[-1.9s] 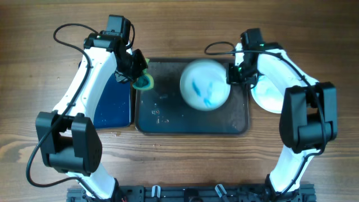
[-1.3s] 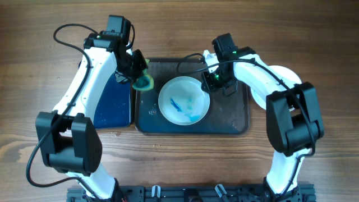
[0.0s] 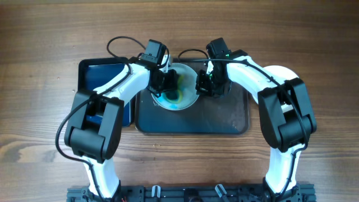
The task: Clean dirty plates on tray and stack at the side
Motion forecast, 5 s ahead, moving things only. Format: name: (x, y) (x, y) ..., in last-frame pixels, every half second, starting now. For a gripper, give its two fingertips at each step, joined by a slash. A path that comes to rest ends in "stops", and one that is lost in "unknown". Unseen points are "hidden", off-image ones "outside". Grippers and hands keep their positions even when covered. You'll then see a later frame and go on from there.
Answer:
white plate with blue stains: (175, 86) (174, 87) (172, 88) (172, 89) (172, 87) (176, 89) (191, 83) (205, 80) (203, 83) (242, 72) (266, 84)
green and yellow sponge: (174, 91) (176, 88) (179, 93) (166, 97) (171, 95) (158, 86) (144, 79) (140, 78) stops
robot's left gripper: (176, 88)/(176, 88) (162, 88)/(162, 88) (183, 92)/(183, 92) (156, 93)/(156, 93) (176, 91)/(176, 91) (155, 85)/(155, 85) (139, 71)/(139, 71) (139, 70)/(139, 70) (139, 70)/(139, 70) (140, 69)/(140, 69) (141, 68)/(141, 68)
robot's right gripper: (197, 93)/(197, 93) (194, 94)/(195, 94) (195, 94)/(195, 94) (194, 94)/(194, 94) (195, 93)/(195, 93) (194, 94)/(194, 94) (216, 79)/(216, 78) (219, 74)/(220, 74) (209, 91)/(209, 91) (292, 75)/(292, 75) (308, 96)/(308, 96)

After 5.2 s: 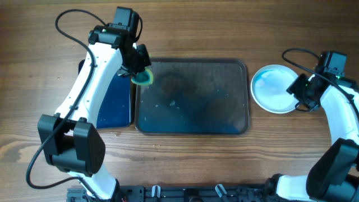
green and yellow sponge: (142, 76) (108, 92) (102, 103) stops
robot's left gripper: (141, 68)/(141, 68) (103, 80)/(103, 80) (86, 105)/(111, 97) (101, 83)/(129, 77) (101, 83)/(129, 77) (101, 83)/(129, 77) (101, 83)/(129, 77) (101, 83)/(129, 77) (102, 76)/(129, 69) (90, 73)/(121, 70) (91, 105)/(120, 104)
robot's right gripper: (291, 89)/(302, 98) (260, 68)/(277, 74) (258, 70)/(278, 76) (278, 52)/(314, 53) (290, 66)/(331, 65) (260, 78)/(295, 71) (244, 109)/(272, 101) stops

